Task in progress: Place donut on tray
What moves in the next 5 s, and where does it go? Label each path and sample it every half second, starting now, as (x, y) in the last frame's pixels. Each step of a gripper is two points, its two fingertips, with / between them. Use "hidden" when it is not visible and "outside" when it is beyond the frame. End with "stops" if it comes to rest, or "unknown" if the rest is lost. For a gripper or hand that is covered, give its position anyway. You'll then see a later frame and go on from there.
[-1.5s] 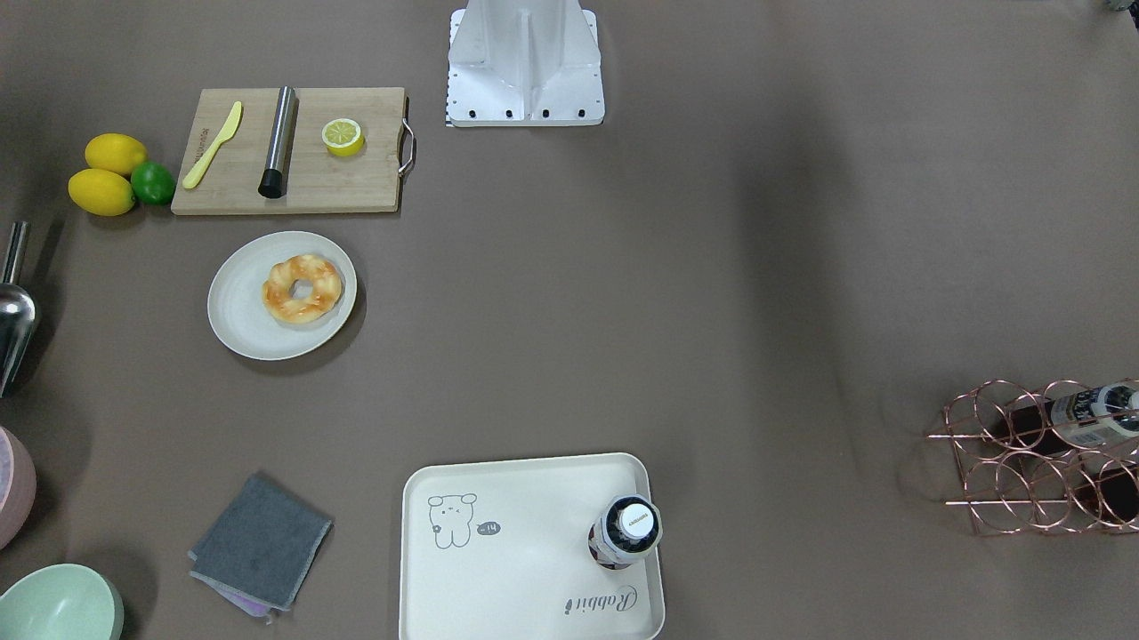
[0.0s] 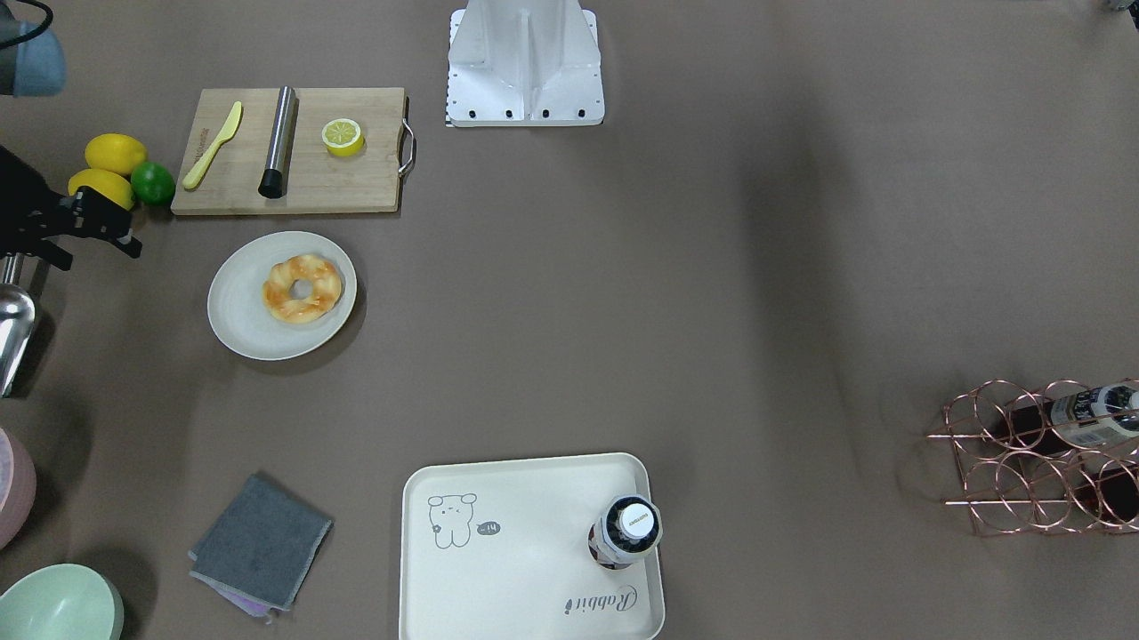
round white plate: (281, 295) (281, 295) (281, 295) (283, 295) (315, 297) (348, 299) (393, 384) (440, 477) (465, 512) (483, 530) (500, 546)
golden donut: (303, 288) (303, 288) (303, 288) (304, 288) (337, 290) (369, 291) (415, 375) (463, 466) (487, 504) (505, 525) (521, 544)
black robot gripper: (132, 222)/(139, 251) (169, 238)/(173, 264) (205, 254)/(207, 277) (241, 269)/(240, 290) (262, 279)/(261, 292) (283, 289)/(283, 295) (326, 364)/(325, 370) (372, 445)/(369, 452) (406, 478)/(401, 488) (436, 497)/(429, 509) (462, 514)/(453, 528)

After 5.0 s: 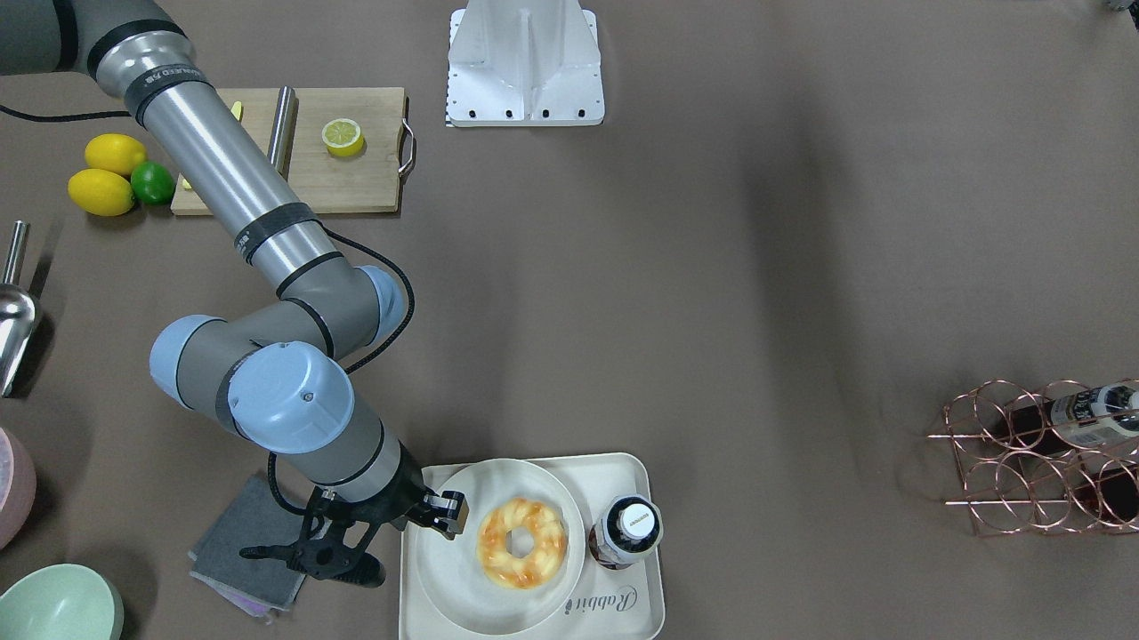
black robot gripper: (463, 514)/(454, 528) (455, 518)/(446, 532) (402, 490)/(395, 506) (280, 411)/(276, 431) outside outside outside outside outside outside outside

